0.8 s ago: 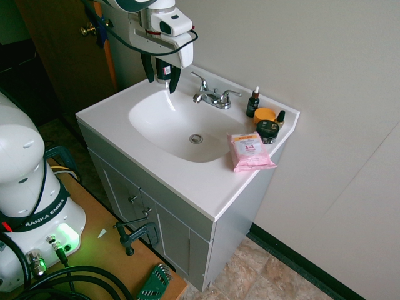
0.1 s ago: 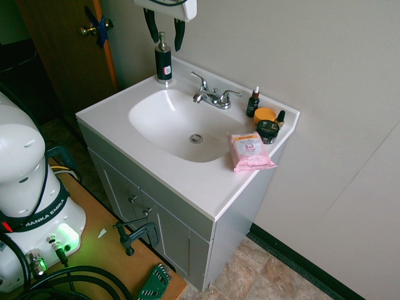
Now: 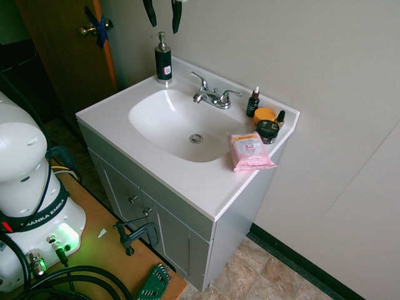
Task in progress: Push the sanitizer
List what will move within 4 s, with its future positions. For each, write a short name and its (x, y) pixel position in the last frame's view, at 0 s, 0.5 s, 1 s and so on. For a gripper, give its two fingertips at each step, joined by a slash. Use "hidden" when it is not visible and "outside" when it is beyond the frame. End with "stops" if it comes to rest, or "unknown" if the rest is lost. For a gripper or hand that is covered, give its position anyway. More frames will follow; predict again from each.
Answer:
gripper: (178, 36)/(158, 29) (176, 14)/(157, 9) (162, 16)/(152, 13) (155, 21)/(153, 21) (161, 24)/(161, 24) (165, 29)/(165, 29) (164, 31)/(164, 31) (163, 34)/(163, 34) (170, 20)/(170, 20)

